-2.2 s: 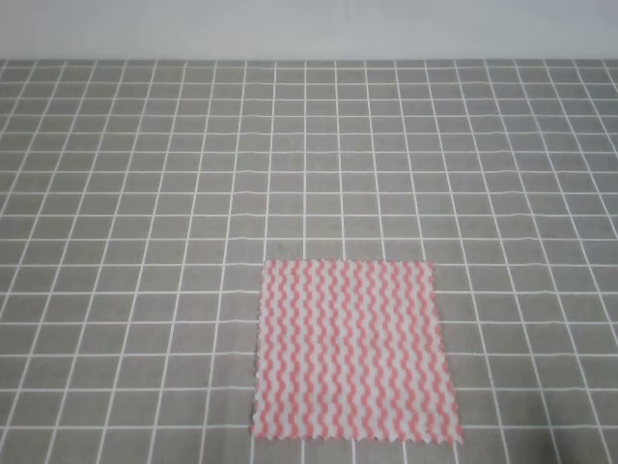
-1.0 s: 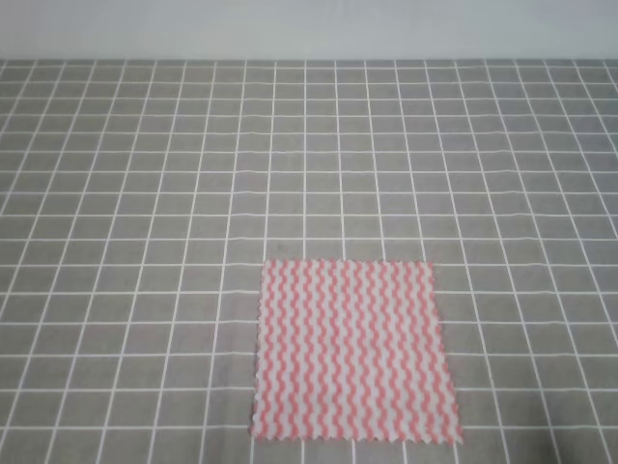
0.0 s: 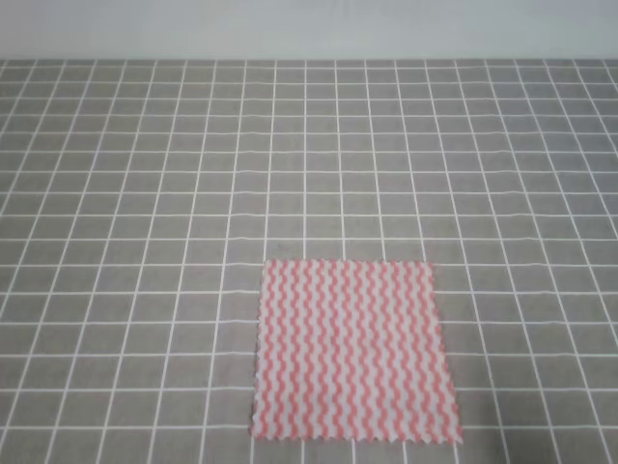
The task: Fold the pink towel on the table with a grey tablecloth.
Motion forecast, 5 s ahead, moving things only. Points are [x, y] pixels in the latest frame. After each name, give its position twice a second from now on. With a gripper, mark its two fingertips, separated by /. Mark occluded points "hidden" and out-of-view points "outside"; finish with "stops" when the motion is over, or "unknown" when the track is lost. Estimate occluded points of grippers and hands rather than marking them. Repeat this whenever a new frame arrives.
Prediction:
left gripper: outside [50, 331]/[44, 394] [142, 305]/[140, 363] [197, 302]/[194, 357] [210, 309]/[206, 365] stops
right gripper: outside outside [533, 343]/[529, 361] [481, 366]/[478, 383] [448, 386]/[440, 408] [447, 392]/[437, 419] [443, 397]/[439, 428] [439, 397]/[437, 430] [436, 394]/[434, 427] [435, 396]/[436, 429] [434, 397]/[441, 428]

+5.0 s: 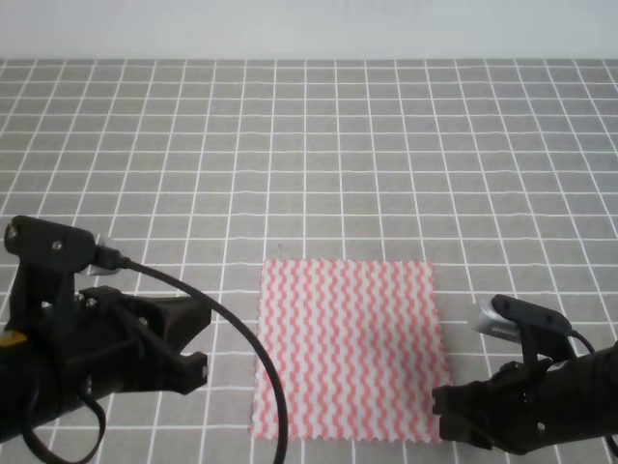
pink wavy-striped towel: [352, 350] [348, 347] [338, 332] [337, 329] [337, 328] [338, 326] [339, 325] [339, 324] [341, 322] [344, 317] [349, 309]
left gripper: [210, 309]/[206, 366] [210, 309]/[206, 373] [216, 332]/[245, 361] [252, 368]/[278, 428] [262, 384]/[280, 445] [260, 387]/[278, 441] [261, 392]/[281, 436] [268, 398]/[285, 416] [274, 390]/[283, 398] [273, 359]/[279, 365] [274, 313]/[279, 318]
right gripper: [434, 397]/[441, 428] [423, 369]/[430, 397] [402, 303]/[406, 326] [403, 296]/[408, 320] [403, 294]/[408, 318] [402, 293]/[408, 317] [402, 294]/[409, 318] [402, 294]/[409, 318] [402, 294]/[409, 319] [403, 290]/[409, 312] [408, 280]/[409, 295]

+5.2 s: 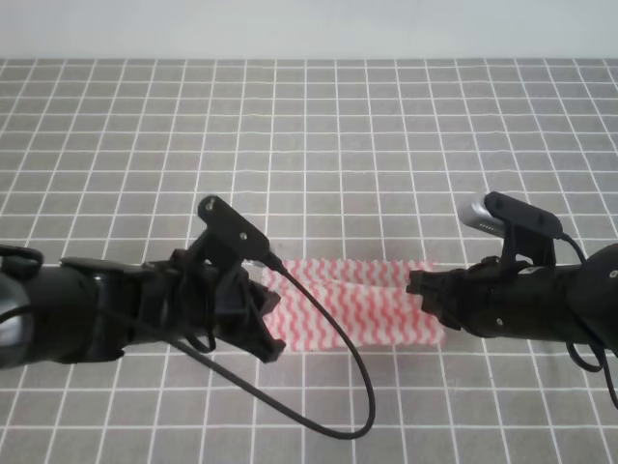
left gripper: [274, 295]/[279, 300] [272, 296]/[277, 301] [270, 295]/[275, 300] [270, 286]/[275, 291] [269, 280]/[274, 285] [275, 277]/[280, 281] [276, 271]/[281, 281] [278, 236]/[283, 272] [280, 262]/[288, 302] [288, 272]/[293, 311] [288, 273]/[290, 305]
right gripper: [409, 276]/[408, 289] [404, 273]/[403, 285] [402, 266]/[399, 278] [407, 251]/[405, 263] [404, 254]/[402, 267] [404, 253]/[402, 266] [404, 253]/[402, 265] [406, 250]/[403, 263] [408, 247]/[405, 260] [415, 238]/[412, 251] [405, 242]/[404, 259]

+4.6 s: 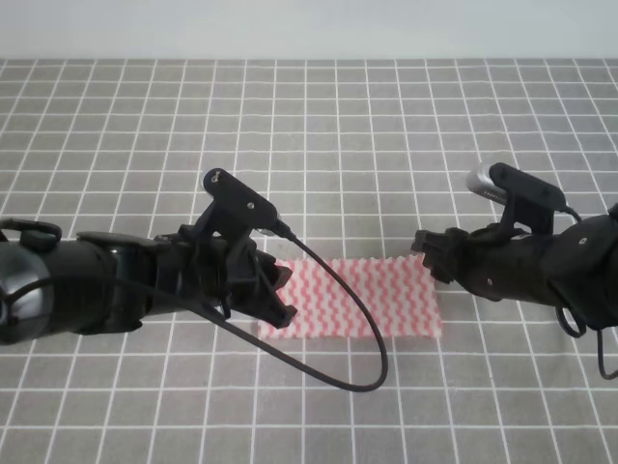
left gripper: [290, 273]/[295, 311] [287, 273]/[289, 304] [285, 273]/[283, 297] [284, 277]/[278, 295] [287, 298]/[280, 317] [295, 268]/[287, 288] [299, 275]/[290, 300] [299, 281]/[291, 307] stops
right gripper: [417, 236]/[413, 248] [402, 244]/[401, 262] [386, 252]/[389, 275] [373, 259]/[379, 286] [371, 257]/[379, 283] [396, 242]/[402, 271] [408, 240]/[409, 269] [412, 255]/[416, 288] [421, 257]/[426, 289] [420, 255]/[422, 291] [417, 255]/[417, 294]

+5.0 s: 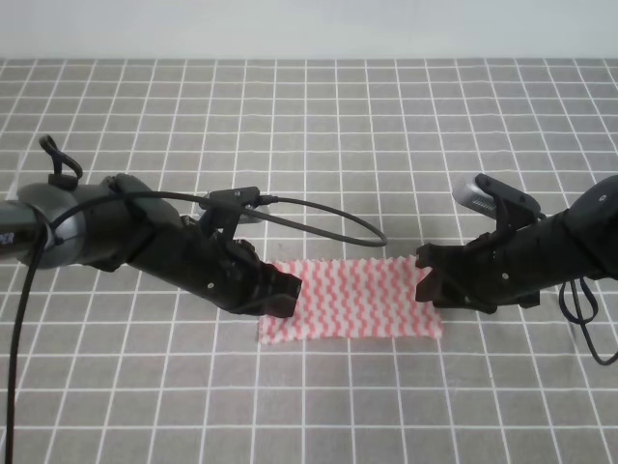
pink wavy-striped towel: [349, 299] [349, 299] [349, 299] [349, 300] [348, 301] [338, 298] [321, 298] [315, 296] [308, 297] [305, 298] [303, 296]
left gripper: [300, 283]/[292, 311] [300, 283]/[292, 312] [300, 283]/[292, 312] [300, 284]/[291, 313] [299, 285]/[291, 313] [299, 285]/[291, 313] [292, 278]/[285, 305] [273, 259]/[270, 286] [268, 270]/[266, 300] [269, 276]/[266, 307] [269, 276]/[266, 307]
right gripper: [417, 255]/[417, 294] [420, 252]/[422, 289] [418, 251]/[418, 289] [417, 256]/[422, 296] [411, 253]/[418, 296] [384, 223]/[383, 269] [338, 229]/[340, 269] [327, 224]/[328, 264] [305, 228]/[306, 268] [288, 233]/[290, 274] [282, 229]/[285, 267]

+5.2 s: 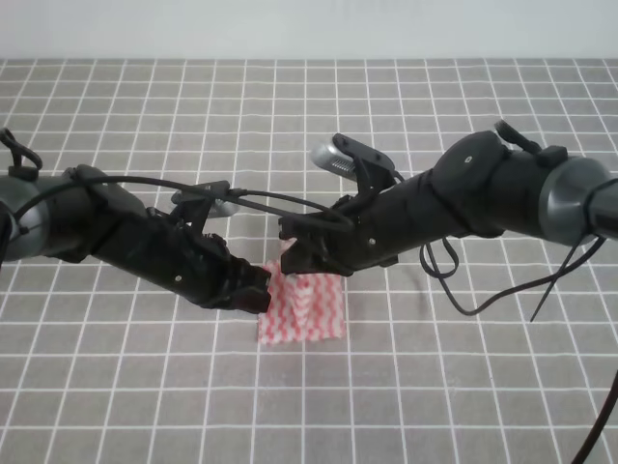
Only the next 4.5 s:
left gripper: [269, 276]/[266, 307] [268, 269]/[265, 299] [265, 264]/[261, 292] [263, 266]/[262, 296] [265, 277]/[267, 311] [265, 276]/[266, 309] [263, 255]/[261, 282] [262, 276]/[257, 305] [243, 202]/[235, 224] [160, 196]/[153, 261]
right gripper: [280, 227]/[283, 265] [279, 243]/[283, 283] [293, 237]/[290, 279] [310, 245]/[308, 289] [320, 265]/[331, 309] [323, 256]/[336, 296] [323, 233]/[335, 268] [329, 202]/[341, 238] [362, 163]/[369, 199] [446, 220]/[464, 252]

